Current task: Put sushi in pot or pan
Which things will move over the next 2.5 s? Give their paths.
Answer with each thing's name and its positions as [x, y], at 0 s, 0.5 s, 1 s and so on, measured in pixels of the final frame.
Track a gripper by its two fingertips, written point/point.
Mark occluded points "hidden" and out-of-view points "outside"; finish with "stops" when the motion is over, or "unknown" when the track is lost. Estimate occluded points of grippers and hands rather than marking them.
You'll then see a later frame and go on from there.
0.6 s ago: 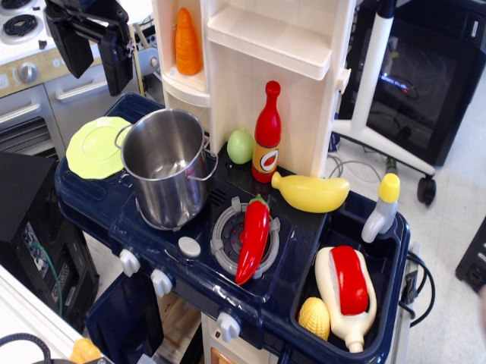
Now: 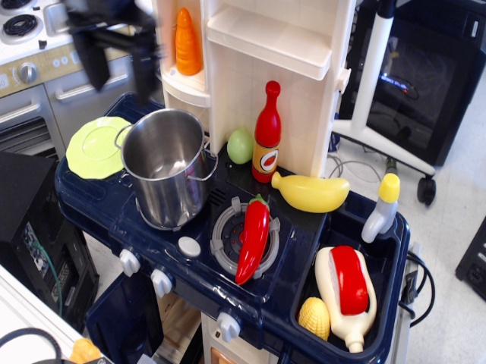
red and white sushi: [349, 280] [349, 280] [349, 280] [349, 280] [347, 282] [326, 256]
black gripper: [99, 89]/[144, 103] [172, 146]/[218, 157] [246, 204]/[293, 212] [319, 261]/[367, 266] [325, 290]/[370, 290] [304, 265]/[347, 260]

